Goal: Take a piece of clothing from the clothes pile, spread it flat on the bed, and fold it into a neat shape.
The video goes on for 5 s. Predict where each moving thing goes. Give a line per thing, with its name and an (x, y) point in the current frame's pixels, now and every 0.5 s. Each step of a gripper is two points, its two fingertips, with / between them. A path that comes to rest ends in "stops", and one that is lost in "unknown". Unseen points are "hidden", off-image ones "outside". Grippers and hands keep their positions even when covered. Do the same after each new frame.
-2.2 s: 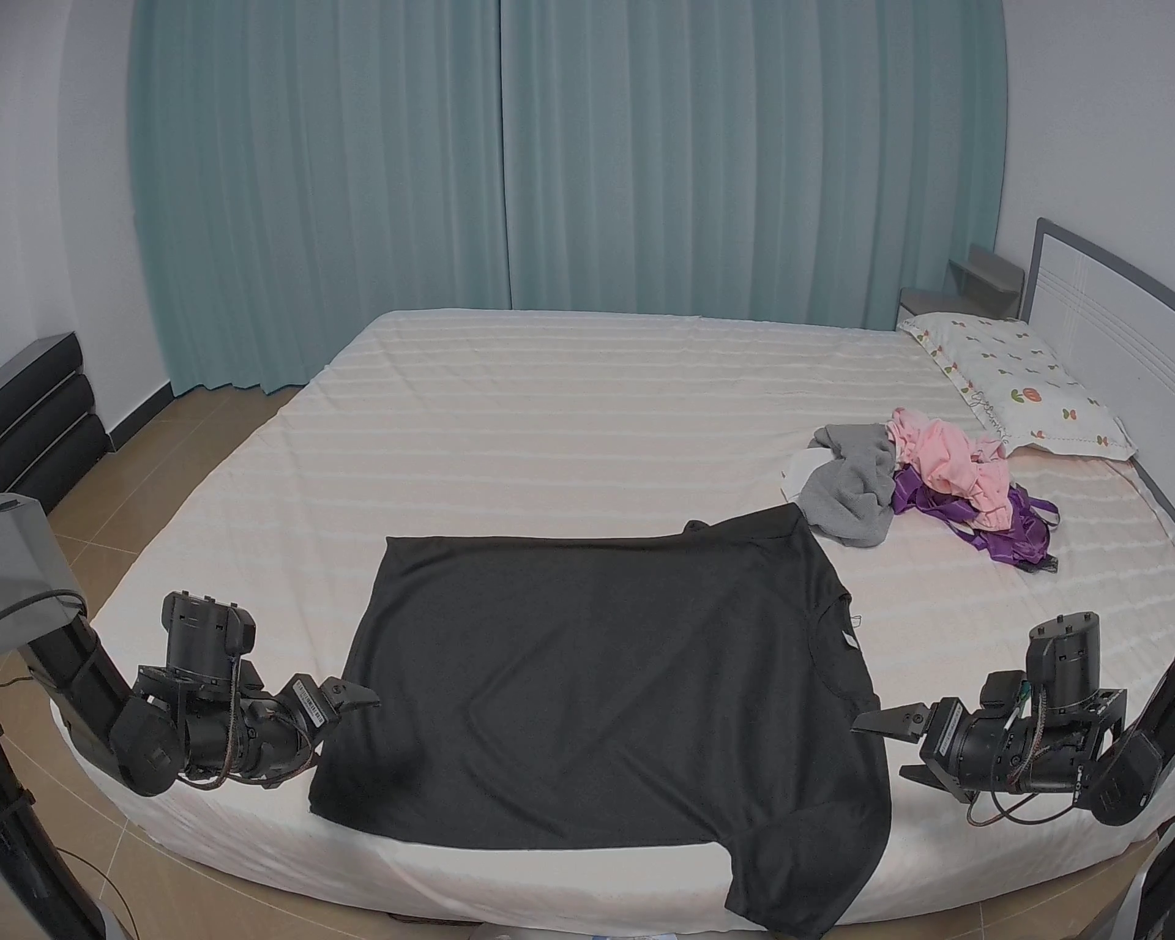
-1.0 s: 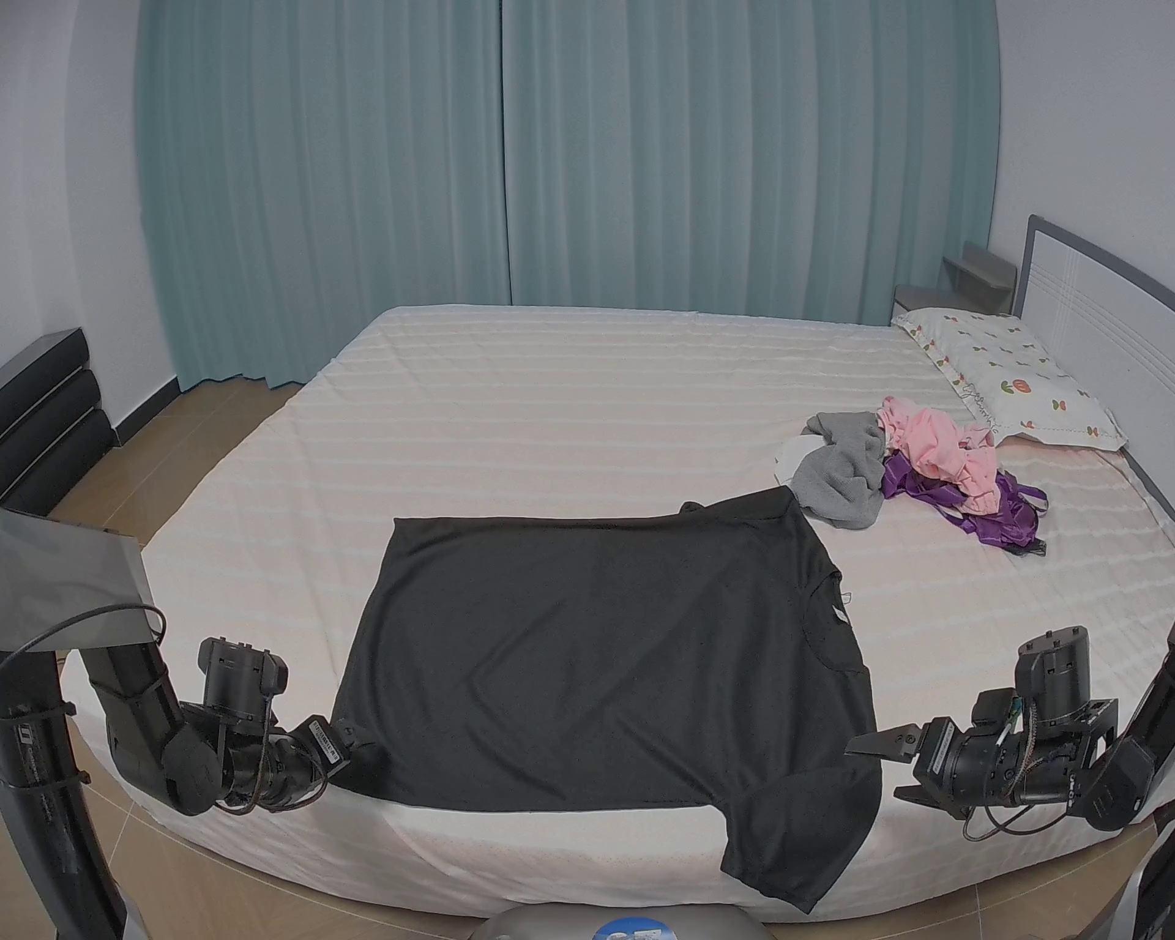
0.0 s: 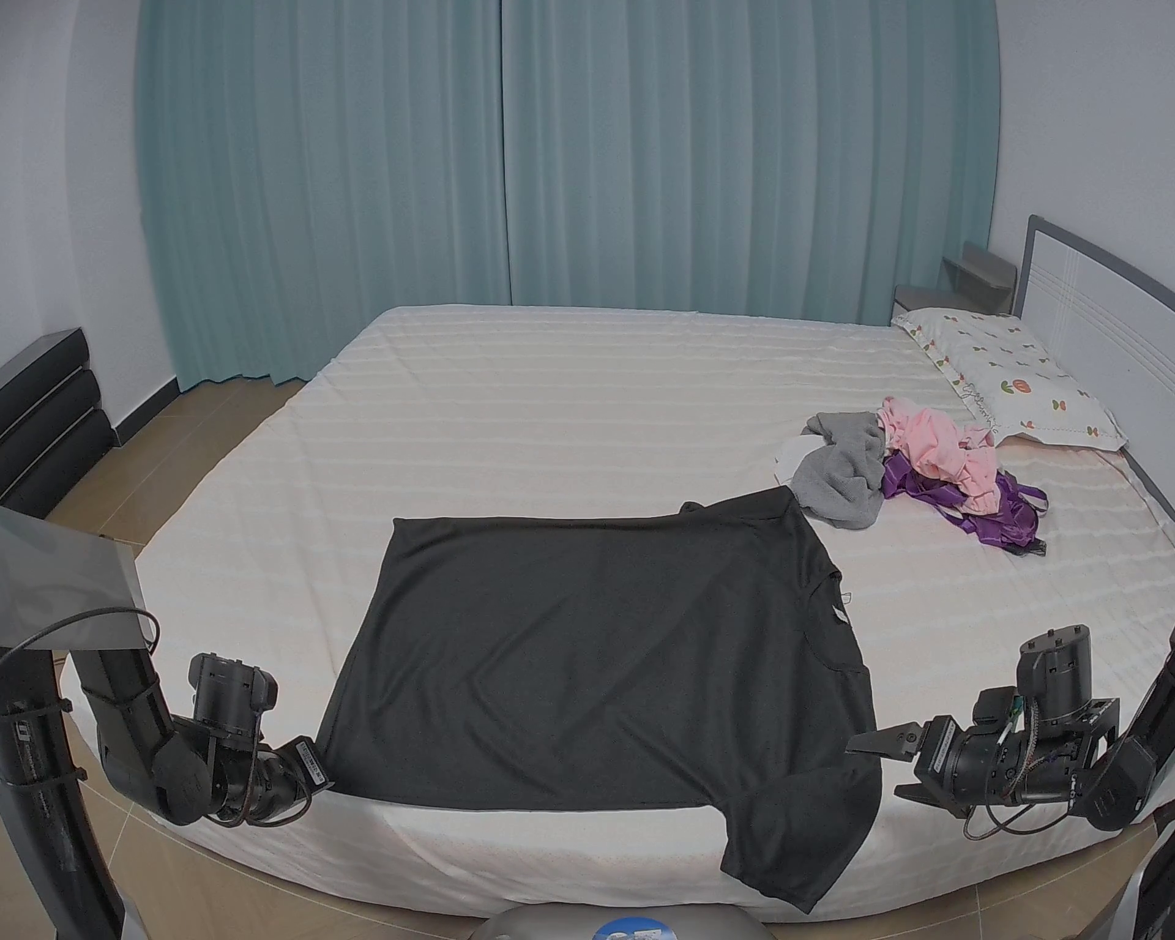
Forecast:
robot's left gripper: (314, 780)/(318, 778) (294, 791)/(348, 761) (306, 777)/(368, 739) (329, 769)/(341, 762) (320, 765)/(324, 763) stops
robot's right gripper: (852, 746)/(899, 789) (852, 746)/(898, 789) (853, 738)/(898, 781) (853, 741)/(898, 784) (852, 752)/(900, 792) (851, 751)/(902, 788) (843, 748)/(893, 786) (868, 756)/(871, 758) (867, 716)/(869, 719) (867, 703)/(871, 706) (848, 717)/(897, 754)

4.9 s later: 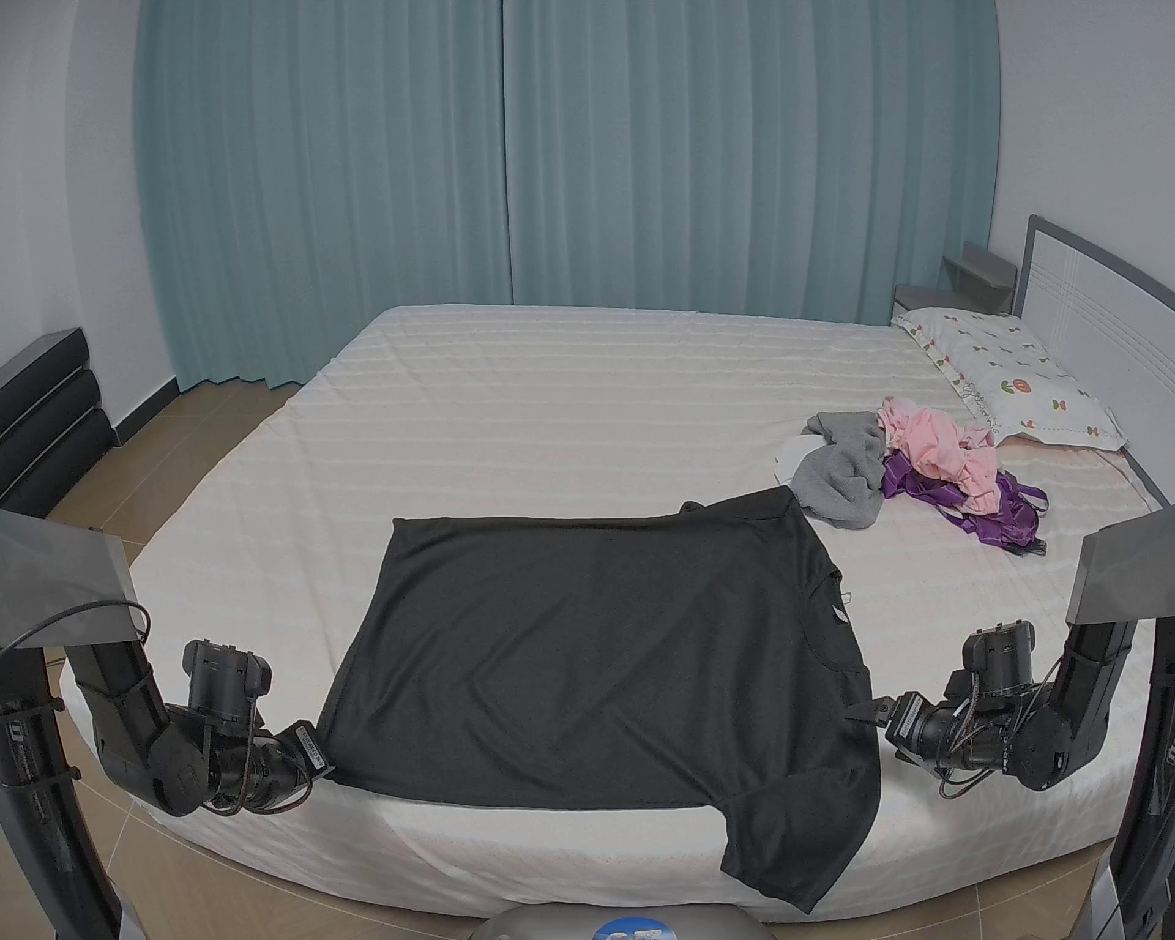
robot's right gripper: (849, 715)/(899, 752) (862, 738)/(868, 741) (870, 697)/(873, 698) (852, 677)/(885, 698) (841, 728)/(891, 757) (826, 772)/(879, 793) (822, 769)/(873, 794) (844, 776)/(856, 782) (868, 781)/(871, 782) (887, 779)/(890, 781) (907, 809)/(909, 810)

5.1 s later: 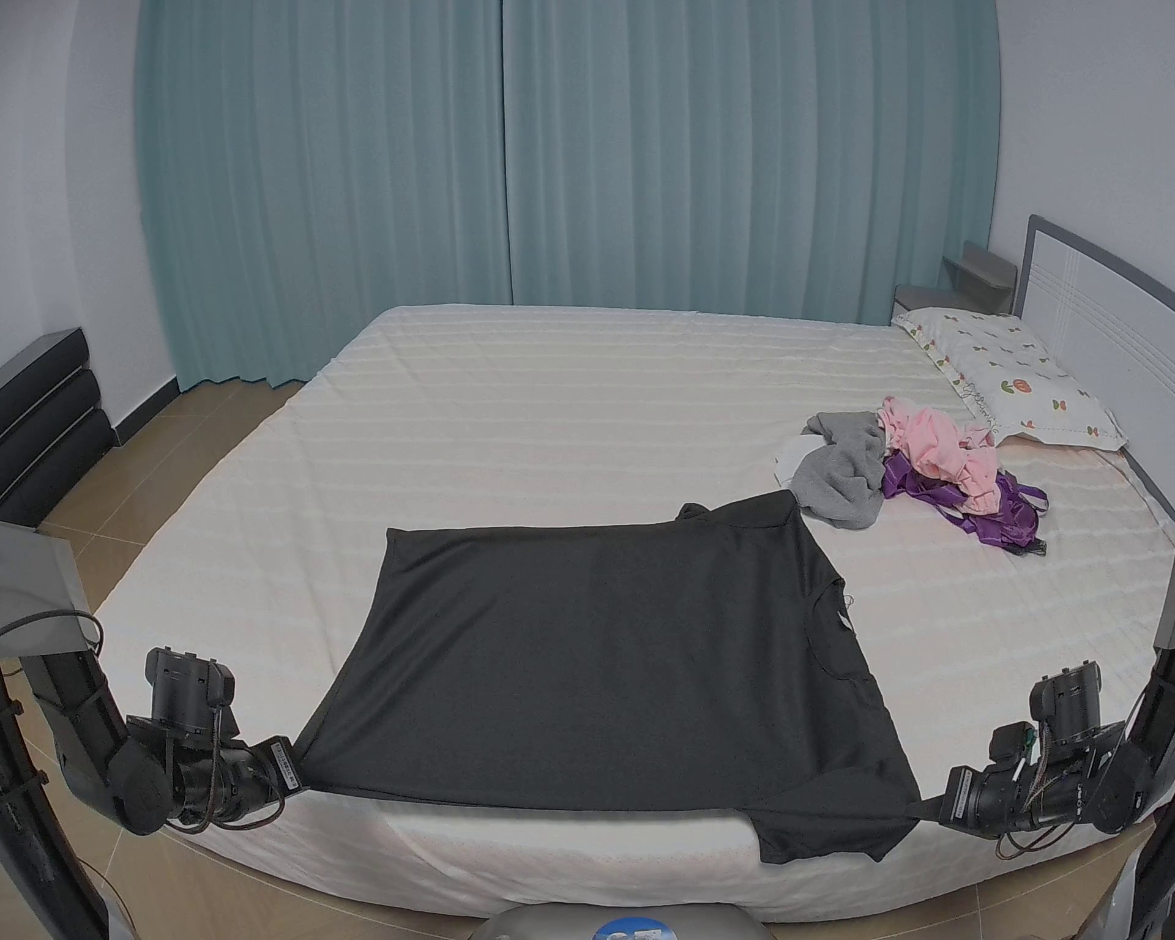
black T-shirt: (624, 676) (622, 698) (621, 715) (618, 730) (615, 715) (612, 693) (611, 685) (610, 685) (610, 685) (607, 686) (592, 690)
robot's left gripper: (294, 775)/(299, 773) (288, 802)/(292, 801) (280, 829)/(284, 828) (272, 856)/(277, 856) (275, 788)/(280, 788) (285, 711)/(290, 710) (307, 697)/(311, 696) (329, 690)/(333, 689) (304, 706)/(370, 673) (296, 721)/(356, 673) (301, 726)/(359, 674)
robot's right gripper: (910, 812)/(913, 813) (924, 837)/(927, 838) (941, 848)/(944, 848) (949, 856)/(952, 856) (952, 797)/(955, 797) (930, 727)/(933, 727) (902, 703)/(905, 704) (878, 692)/(881, 693) (842, 675)/(896, 704) (843, 654)/(886, 705) (840, 685)/(882, 738)

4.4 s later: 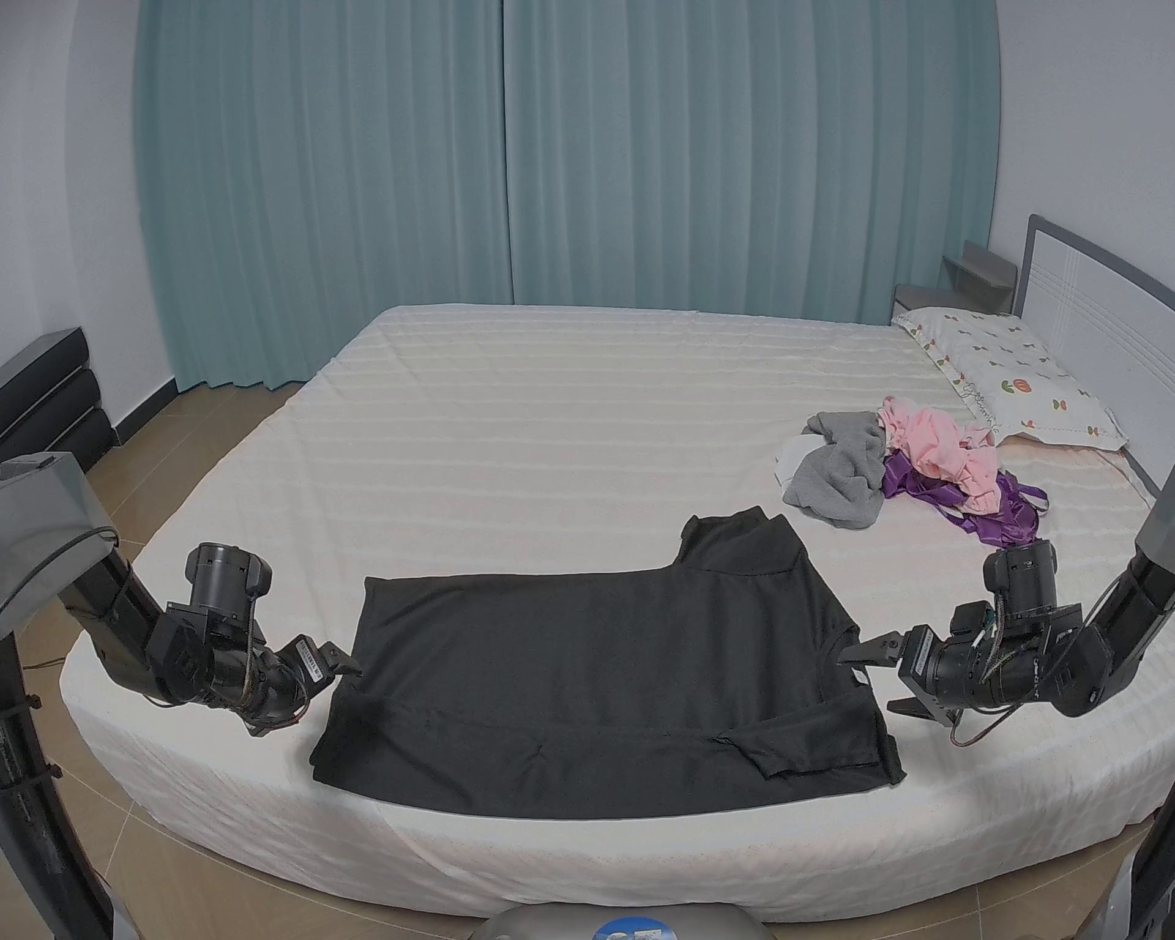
black T-shirt: (610, 685) (595, 689) (586, 695) stops
robot's left gripper: (296, 715)/(356, 669) (301, 726)/(360, 674) (292, 722)/(350, 670) (303, 701)/(358, 651) (317, 690)/(325, 682) (309, 692)/(312, 689) (307, 690)/(310, 687) stops
robot's right gripper: (842, 660)/(890, 705) (840, 679)/(882, 732) (837, 695)/(880, 746) (835, 699)/(879, 749) (833, 704)/(877, 753) (827, 686)/(875, 730) (808, 684)/(860, 713) (807, 710)/(845, 727) (836, 707)/(839, 708) (852, 688)/(855, 689) (844, 687)/(847, 688)

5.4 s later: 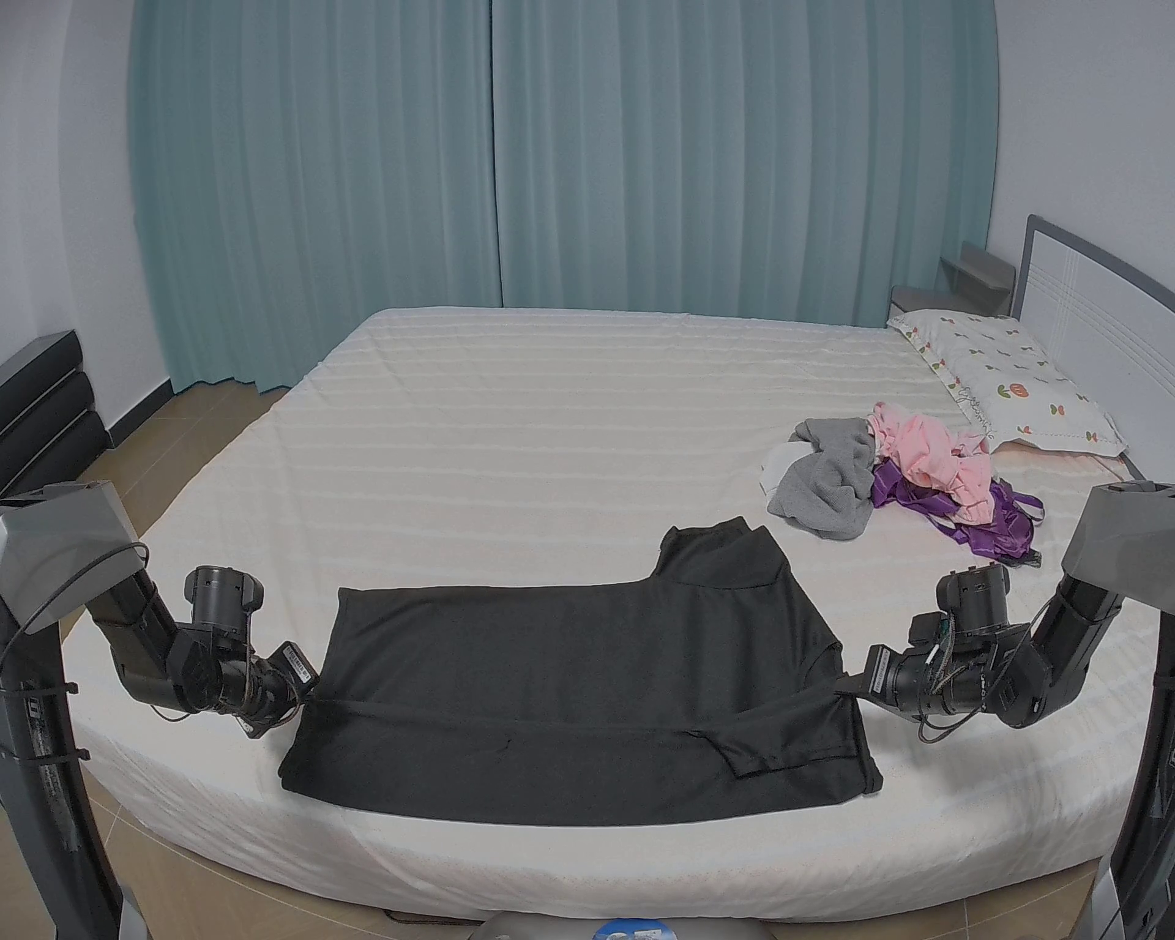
robot's left gripper: (306, 695)/(309, 692) (277, 707)/(327, 655) (290, 599)/(336, 544) (327, 582)/(369, 532) (333, 601)/(374, 552) (341, 583)/(344, 580) (331, 572)/(333, 569) stops
robot's right gripper: (838, 687)/(843, 689) (813, 678)/(862, 709) (820, 671)/(860, 714) (815, 676)/(852, 721) (813, 688)/(850, 730) (813, 685)/(850, 727) (803, 623)/(845, 666) (765, 535)/(818, 569) (752, 541)/(807, 564) (772, 558)/(792, 567) (791, 565)/(794, 567)

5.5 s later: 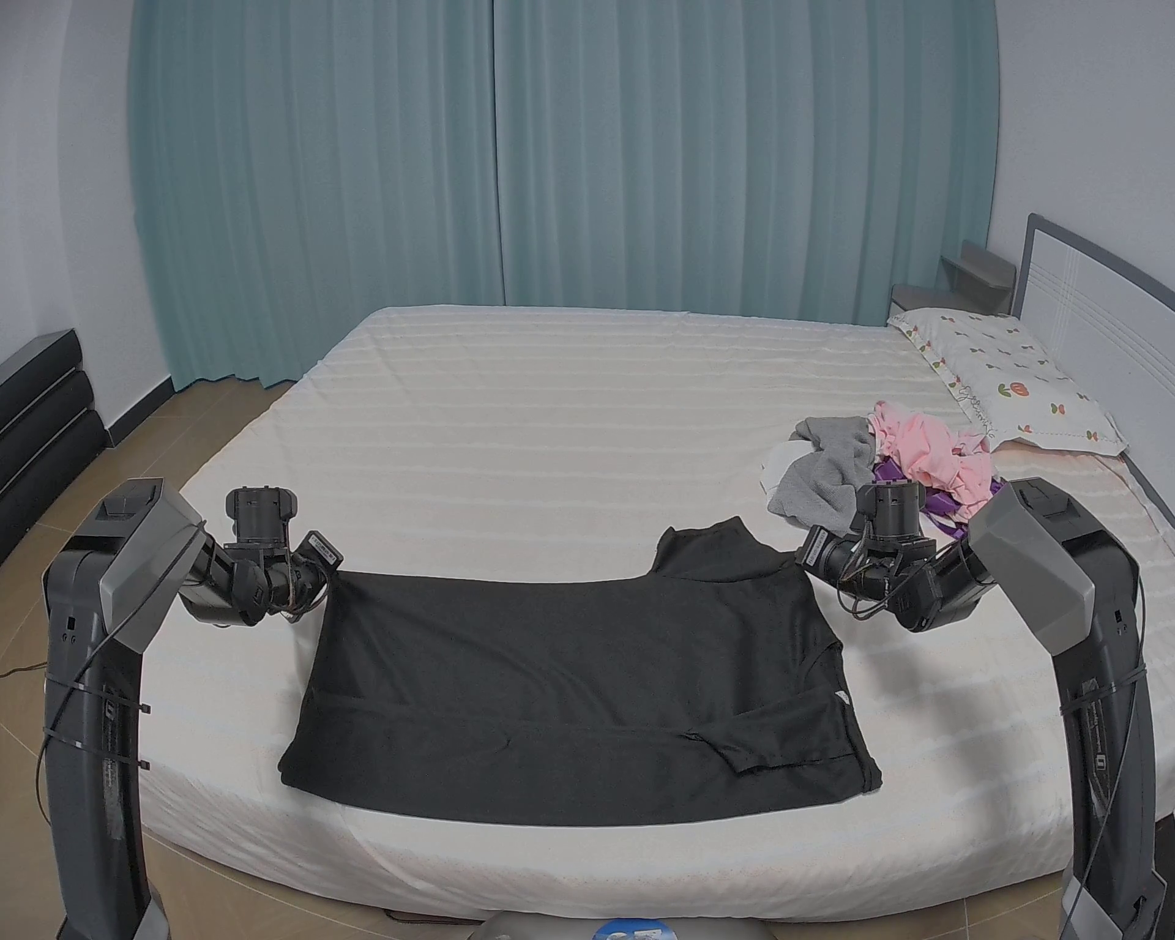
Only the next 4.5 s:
black T-shirt: (584, 690) (580, 686) (578, 686) (578, 692) (579, 688) (580, 688) (579, 699) (579, 713) (582, 725) (582, 725)
robot's left gripper: (328, 571)/(330, 568) (313, 552)/(315, 549) (312, 552)/(314, 549) (310, 560)/(313, 557) (310, 551)/(312, 548) (326, 549)/(329, 546) (315, 573)/(318, 570) (295, 613)/(298, 610) (293, 663)/(296, 661) (292, 685)/(306, 675)
robot's right gripper: (802, 554)/(805, 556) (819, 548)/(821, 550) (825, 549)/(828, 551) (829, 569)/(831, 571) (832, 545)/(834, 547) (832, 535)/(835, 537) (839, 565)/(842, 566) (853, 610)/(856, 612) (862, 657)/(865, 659) (853, 682)/(866, 689)

